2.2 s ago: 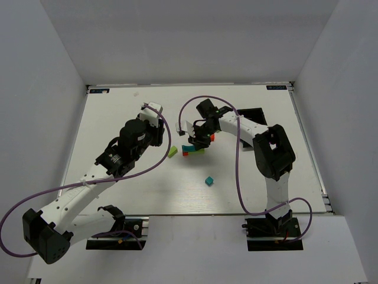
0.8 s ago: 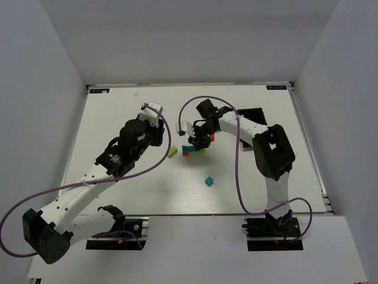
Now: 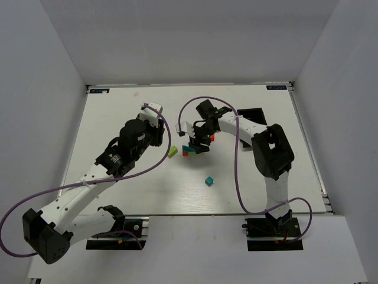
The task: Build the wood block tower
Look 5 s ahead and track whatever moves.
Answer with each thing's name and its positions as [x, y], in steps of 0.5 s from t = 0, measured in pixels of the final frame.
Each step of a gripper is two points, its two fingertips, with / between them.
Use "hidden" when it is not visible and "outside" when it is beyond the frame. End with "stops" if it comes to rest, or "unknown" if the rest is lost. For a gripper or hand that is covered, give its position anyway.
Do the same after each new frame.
teal cube: [209, 181] [209, 181] [209, 181] [209, 181] [209, 181] [207, 176] [205, 154] [203, 146] stops
robot's right gripper: [196, 153]/[195, 143] [199, 155]/[197, 139] [211, 138]/[211, 138] [213, 179]/[206, 168] [212, 185]/[205, 177] [209, 180]/[206, 176] [207, 154]/[206, 149] [205, 148]/[205, 144] stops

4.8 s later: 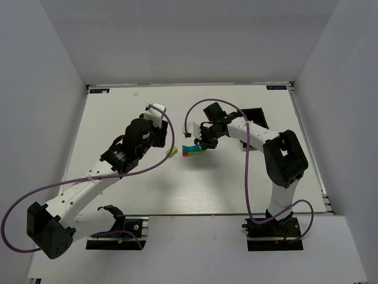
robot's right gripper: [203, 148]/[203, 144] [202, 147]/[202, 143] [202, 148]/[202, 144] [202, 148]/[202, 143] [202, 148]/[201, 144] [201, 148]/[201, 144] [202, 148]/[201, 144] [201, 149]/[201, 144] [201, 149]/[201, 144] [202, 155]/[201, 139] [214, 146]/[216, 129]

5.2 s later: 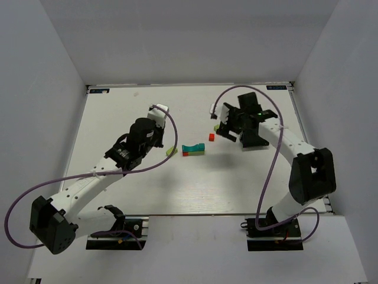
red cube: [211, 137] [211, 137] [211, 137] [211, 137] [211, 137] [208, 133] [202, 133] [199, 143] stops
robot's left gripper: [162, 130]/[163, 131] [159, 138]/[170, 142] [160, 139]/[171, 144] [160, 139]/[171, 144] [160, 139]/[172, 144] [160, 139]/[171, 144] [158, 137]/[170, 142] stops
robot's right gripper: [222, 136]/[226, 119] [218, 143]/[217, 135] [211, 137]/[211, 128] [210, 140]/[209, 131] [211, 137]/[211, 133] [211, 135]/[211, 131] [200, 137]/[199, 132] [199, 145]/[198, 141] stops

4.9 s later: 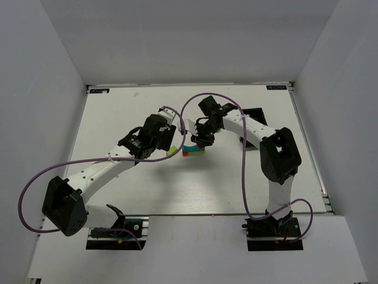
robot's left gripper: [157, 135]/[168, 140] [157, 135]/[168, 140] [157, 135]/[168, 140] [157, 135]/[168, 140] [157, 135]/[168, 140] [156, 135]/[168, 140] [155, 136]/[166, 140] [156, 141]/[166, 145] [160, 142]/[170, 147] [168, 148]/[176, 154] [166, 148]/[175, 153]
robot's right gripper: [199, 147]/[199, 143] [199, 147]/[199, 142] [199, 146]/[198, 141] [199, 147]/[198, 141] [200, 153]/[198, 137] [207, 151]/[206, 134] [220, 129]/[223, 122] [214, 126]/[219, 116] [208, 134]/[208, 133] [216, 148]/[216, 145] [220, 158]/[220, 154]

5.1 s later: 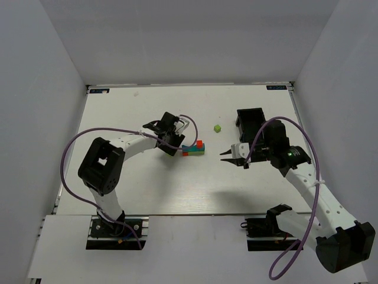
lime green wedge block: [172, 152] hidden hidden [189, 123] [202, 129] [202, 137] [201, 139] stops
robot's left gripper: [166, 148]/[174, 153] [168, 151]/[172, 153] [167, 134]/[171, 136] [185, 122]/[188, 126] [198, 128]/[199, 132] [199, 138]/[200, 141] stops
robot's right gripper: [220, 159]/[220, 154] [221, 159]/[220, 155] [222, 159]/[222, 159] [222, 150]/[222, 150] [224, 150]/[227, 139] [224, 153]/[228, 138] [223, 156]/[228, 137] stops

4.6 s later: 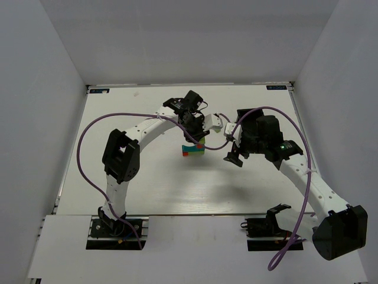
robot's left gripper: [197, 139]/[198, 143] [198, 139]/[199, 143] [198, 140]/[199, 144] [199, 140]/[199, 144] [199, 140]/[199, 144] [199, 139]/[199, 144] [198, 137]/[199, 146] [197, 132]/[199, 148] [190, 130]/[194, 147] [164, 128]/[178, 143] [141, 139]/[154, 144]
robot's right gripper: [224, 158]/[228, 139] [224, 158]/[228, 139] [224, 158]/[228, 139] [224, 158]/[228, 139] [224, 159]/[228, 140] [224, 159]/[228, 140] [224, 159]/[228, 140] [224, 159]/[228, 140] [224, 159]/[228, 140] [225, 157]/[231, 140] [223, 117]/[223, 117]

